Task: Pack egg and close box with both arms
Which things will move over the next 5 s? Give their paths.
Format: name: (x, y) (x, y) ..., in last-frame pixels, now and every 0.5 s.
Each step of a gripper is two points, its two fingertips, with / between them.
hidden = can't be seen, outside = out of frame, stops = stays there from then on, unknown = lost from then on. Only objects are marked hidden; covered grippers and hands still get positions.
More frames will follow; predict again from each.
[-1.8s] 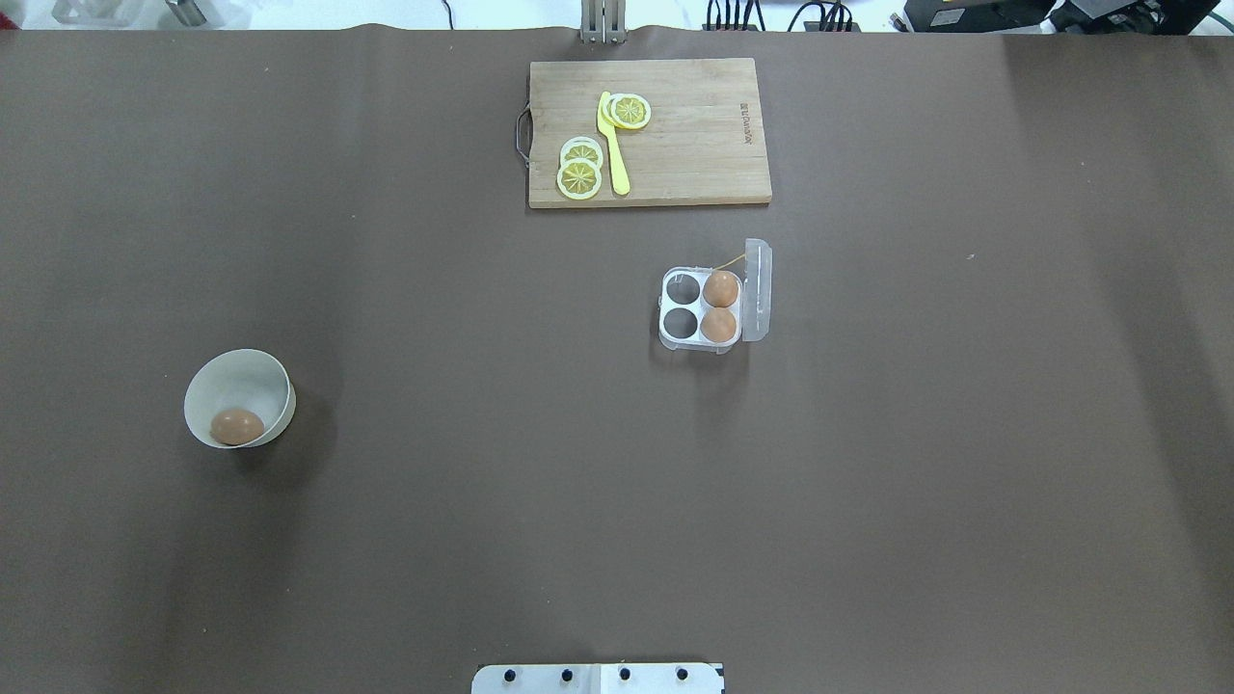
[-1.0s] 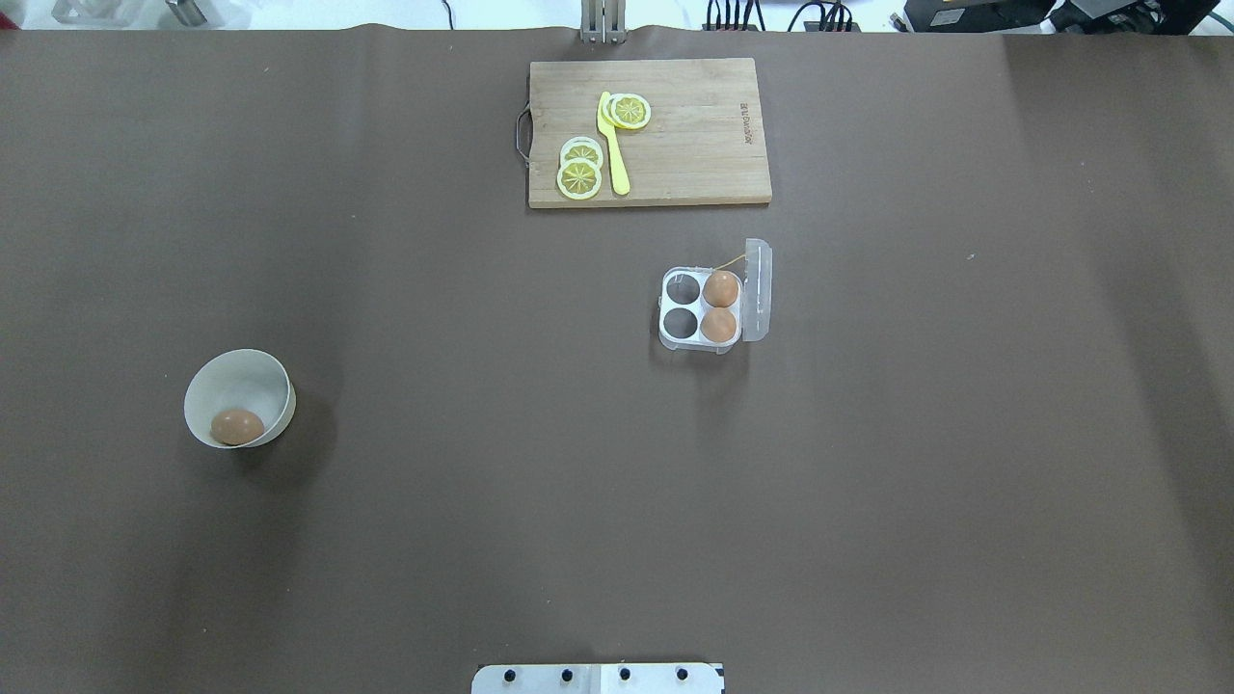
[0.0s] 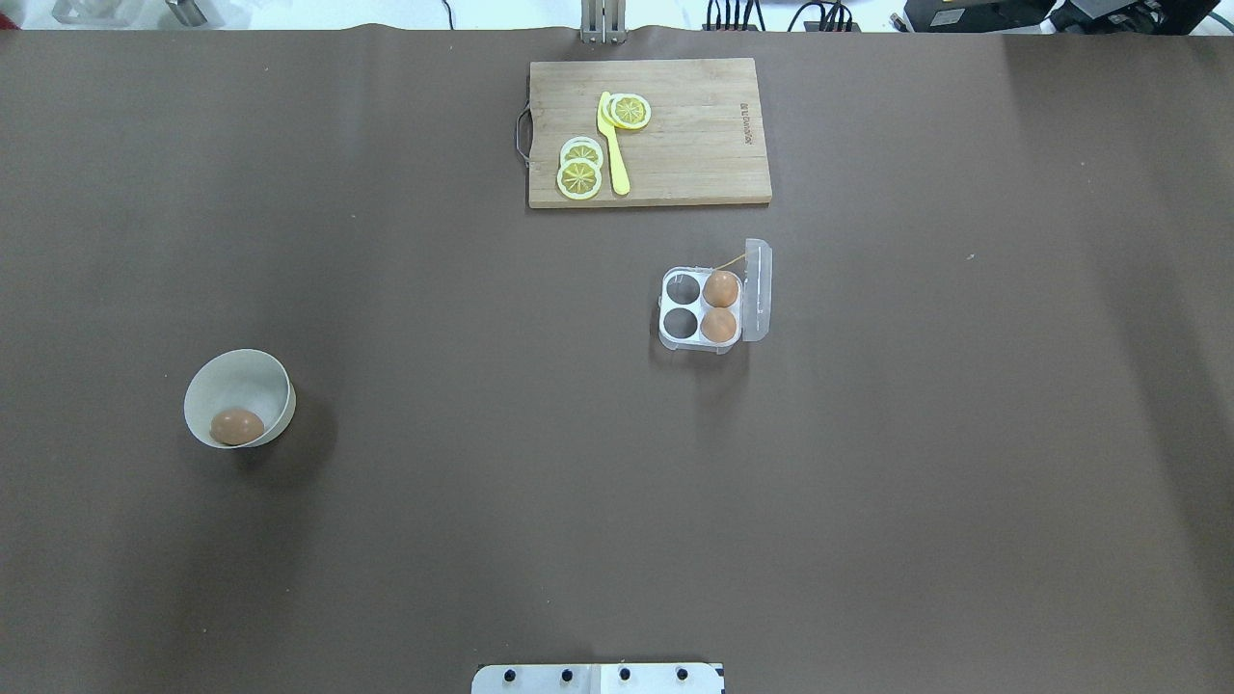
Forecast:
robot's left gripper: outside outside outside/(26, 259) (129, 347)/(203, 298) (197, 402)/(251, 360) (206, 418)/(253, 379) (213, 431)/(259, 392) (216, 434)/(261, 396) (221, 437)/(266, 400) (228, 436)/(267, 403) (235, 436)/(267, 410)

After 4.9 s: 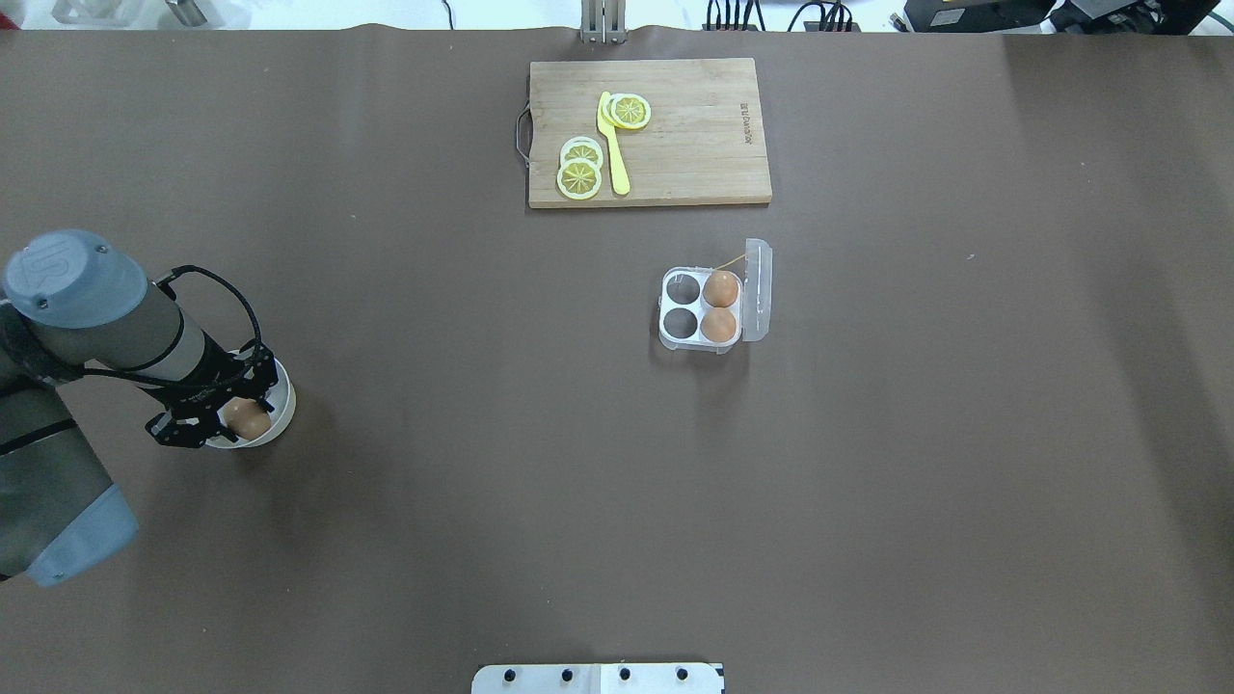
brown egg: (247, 418) (250, 410) (253, 381) (321, 251) (489, 200) (602, 202) (641, 243) (661, 276) (671, 296) (676, 303) (684, 304)
robot's left gripper: (233, 436)/(267, 408) (240, 436)/(272, 410) (238, 404)/(271, 378) (301, 265)/(338, 246) (492, 195)/(531, 189) (591, 211)/(626, 215) (627, 243)/(659, 256) (645, 277)/(677, 293) (655, 295)/(687, 311) (669, 302)/(701, 320) (672, 305)/(703, 323)

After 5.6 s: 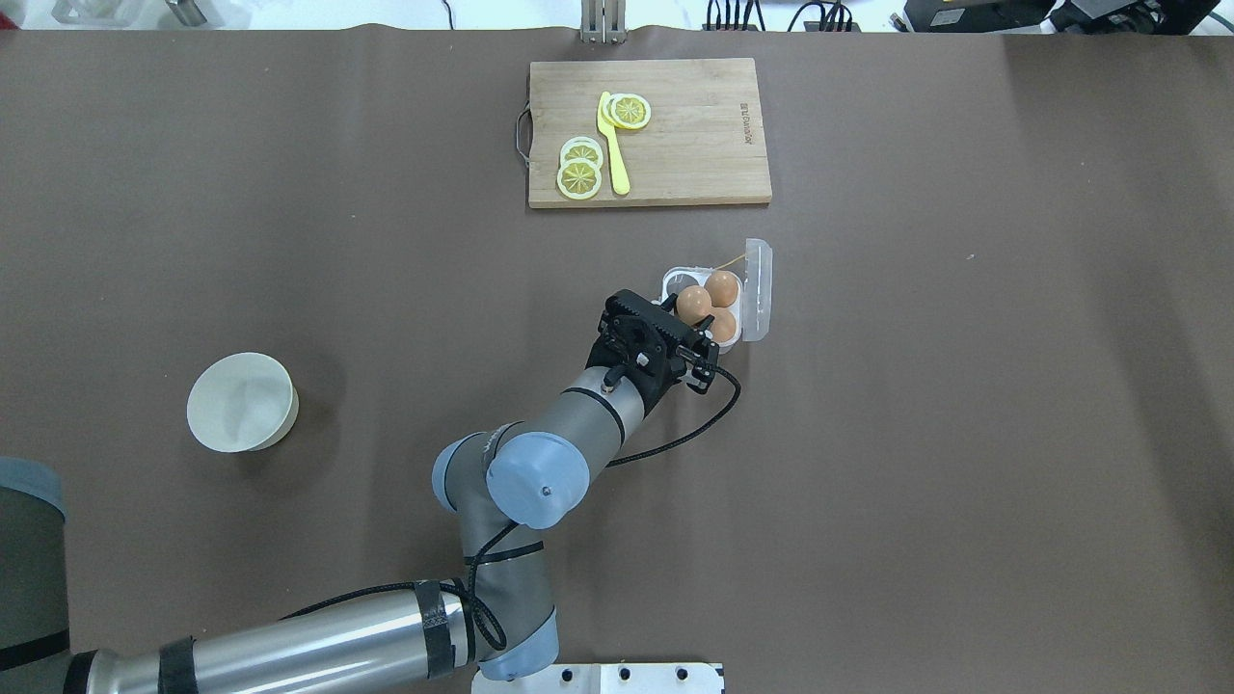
robot's left gripper: (677, 300)/(709, 320) (666, 293)/(722, 327) (659, 243)/(708, 264) (495, 201)/(495, 201) (203, 171)/(219, 170) outside outside outside outside stops
robot's right gripper: outside outside outside outside outside outside (1155, 194)/(1226, 190) (969, 235)/(1017, 235) (874, 271)/(874, 271) (813, 274)/(813, 274) (741, 270)/(741, 270)

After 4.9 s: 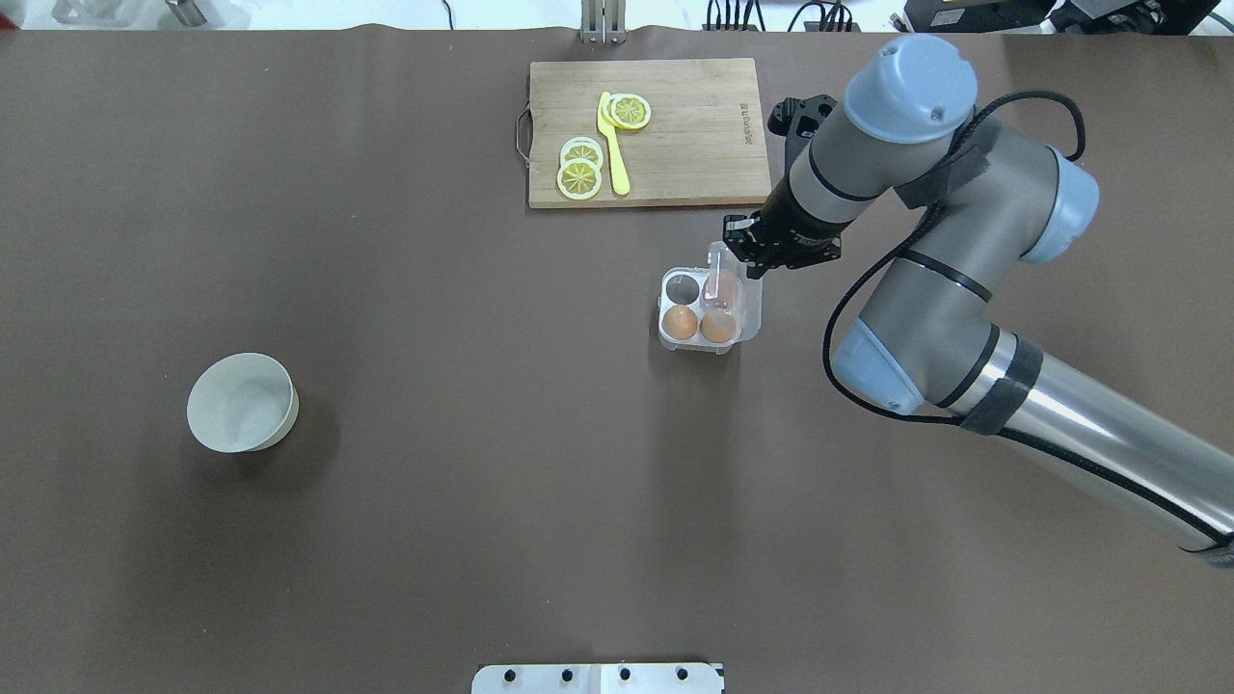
robot's right gripper: (754, 272)/(754, 272) (724, 253)/(724, 253) (859, 196)/(859, 196) (1103, 193)/(1103, 193) outside outside outside outside stops

